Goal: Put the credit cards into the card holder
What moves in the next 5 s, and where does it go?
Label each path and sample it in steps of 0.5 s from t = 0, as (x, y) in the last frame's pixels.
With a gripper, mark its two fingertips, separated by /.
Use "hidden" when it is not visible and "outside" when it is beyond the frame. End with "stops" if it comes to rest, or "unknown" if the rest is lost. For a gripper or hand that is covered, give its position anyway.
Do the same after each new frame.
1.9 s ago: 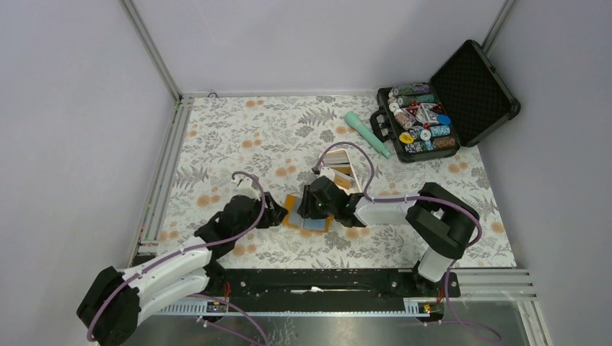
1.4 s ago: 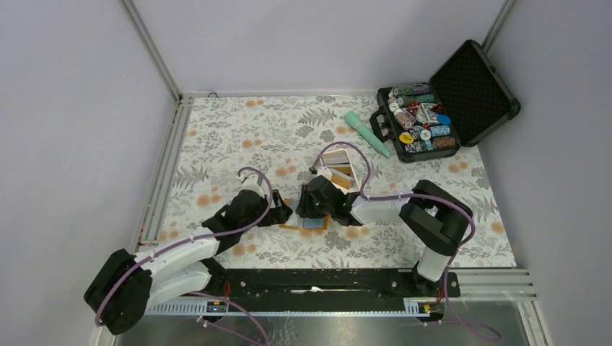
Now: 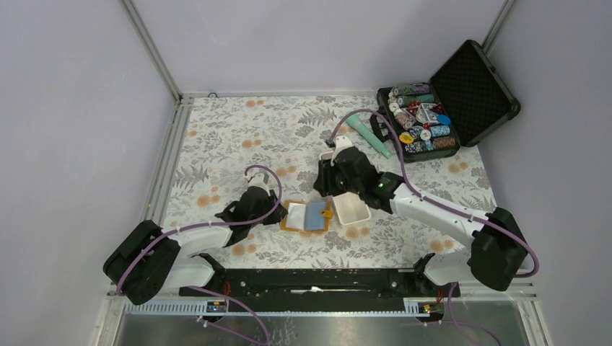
robot's right gripper: (315, 186)/(324, 183) (337, 180)/(344, 177) (342, 179)/(348, 176) (346, 182)/(351, 180) (348, 185)/(353, 183) (348, 185)/(352, 182) (348, 185)/(352, 183) (348, 185)/(352, 183) (344, 185)/(348, 183) (342, 185)/(345, 183) (340, 183)/(344, 180)

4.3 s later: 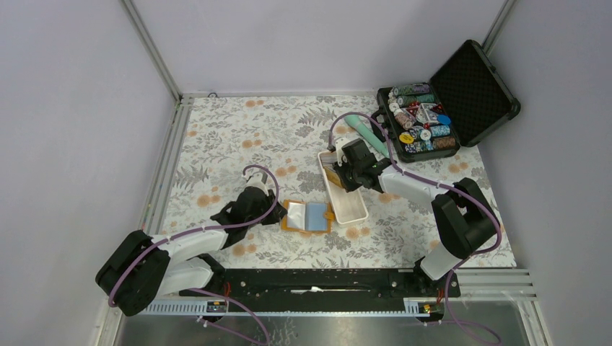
robot's left gripper: (283, 211)/(286, 210) (282, 211)/(286, 211) (282, 212)/(286, 211) (282, 213)/(286, 212) (283, 213)/(286, 212) (283, 213)/(286, 213) (283, 213)/(286, 213) (283, 213)/(286, 213) (283, 213)/(286, 213) (282, 213)/(286, 213) (265, 207)/(289, 204)

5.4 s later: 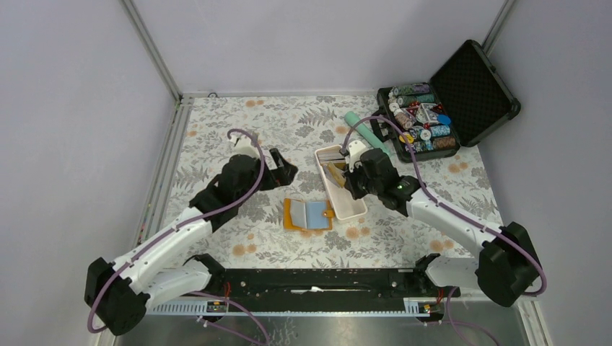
orange card holder with blue sleeves: (308, 214) (308, 214) (308, 214) (308, 214) (308, 214) (308, 214) (308, 214) (309, 214) (309, 214) (307, 203) (303, 194)
orange credit card: (336, 174) (327, 171) (317, 167) (311, 170) (312, 176) (312, 181) (316, 185) (321, 189) (325, 192) (323, 194) (321, 188)
robot's left gripper: (272, 173)/(296, 168) (298, 169)/(317, 172) (306, 163)/(314, 168) (308, 169)/(309, 169) (309, 173)/(309, 174) (310, 180)/(310, 181) (304, 184)/(312, 188) (276, 210)/(296, 203) (290, 216)/(298, 211) (296, 211)/(296, 211) (288, 198)/(288, 199)
robot's right gripper: (345, 185)/(345, 185) (334, 185)/(334, 185) (324, 183)/(324, 183) (320, 186)/(320, 186) (320, 188)/(325, 181) (316, 182)/(316, 182) (321, 183)/(321, 183) (328, 190)/(328, 190) (329, 191)/(329, 191) (329, 194)/(329, 194) (324, 187)/(324, 187)

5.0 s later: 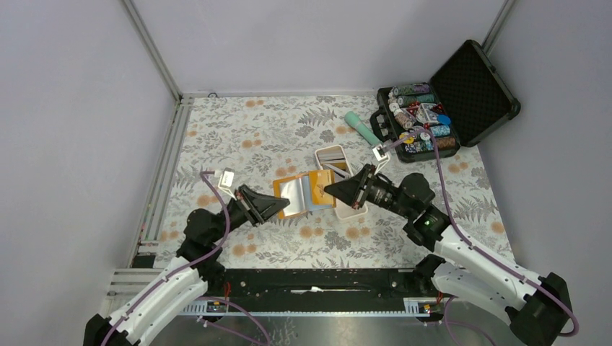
orange card holder with blue sleeves: (303, 193) (306, 198) (304, 196) (303, 194) (302, 204) (301, 217) stops
orange credit card: (321, 187) (323, 184) (324, 184) (329, 181) (335, 178) (341, 175) (341, 178) stops
robot's left gripper: (288, 199)/(289, 199) (291, 202)/(291, 203) (290, 202)/(290, 202) (290, 201)/(290, 201) (285, 192)/(285, 192) (290, 218)/(290, 218) (272, 216)/(292, 211) (272, 205)/(297, 206) (295, 217)/(316, 221) (299, 221)/(323, 226) (299, 224)/(317, 227)
robot's right gripper: (325, 187)/(325, 187) (327, 184)/(327, 184) (327, 184)/(327, 184) (334, 182)/(334, 182) (335, 178)/(335, 178) (344, 176)/(344, 176) (344, 178)/(344, 178) stops

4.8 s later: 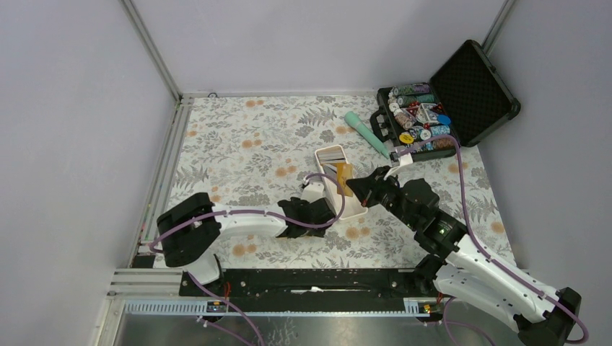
orange card holder with blue sleeves: (302, 221) (300, 220) (299, 220) (297, 220) (295, 211) (289, 196) stops
orange credit card: (344, 180) (342, 183) (341, 186) (338, 190) (327, 192) (305, 188) (292, 191) (284, 196) hidden hidden hidden
robot's left gripper: (300, 223)/(319, 227) (298, 223)/(315, 225) (286, 217)/(309, 219) (263, 224)/(286, 216) (281, 215)/(281, 215) (275, 190)/(276, 190) stops
robot's right gripper: (348, 180)/(348, 180) (343, 187)/(343, 187) (342, 188)/(342, 188) (342, 189)/(342, 189) (335, 195)/(335, 195) (303, 187)/(303, 187) (294, 191)/(294, 191) (287, 194)/(287, 194) (288, 192)/(288, 192) stops

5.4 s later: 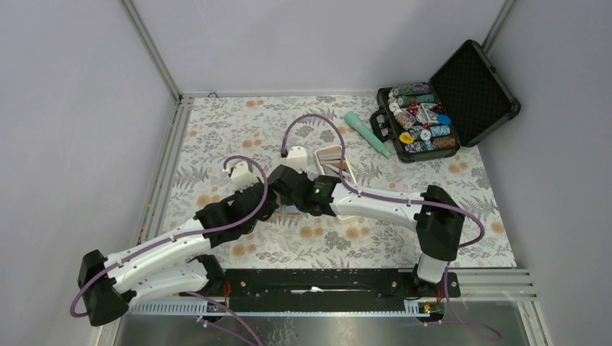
orange card holder with blue sleeves: (283, 198) (282, 199) (279, 201) (279, 203) (279, 205) (280, 208) (277, 209) (283, 207) (297, 203) stops
robot's left gripper: (273, 195)/(273, 194) (273, 196)/(274, 196) (273, 197)/(274, 197) (272, 200)/(273, 200) (271, 207)/(272, 207) (273, 209)/(274, 209) (272, 210)/(272, 209) (269, 205)/(269, 205) (280, 197)/(286, 197) (263, 208)/(288, 202) (273, 214)/(287, 206)
robot's right gripper: (287, 191)/(287, 191) (286, 194)/(286, 194) (284, 199)/(284, 199) (283, 201)/(283, 201) (284, 205)/(284, 205) (284, 205)/(284, 205) (285, 204)/(285, 204) (289, 192)/(289, 192) (326, 185)/(326, 185) (331, 185)/(331, 185) (331, 187)/(331, 187)

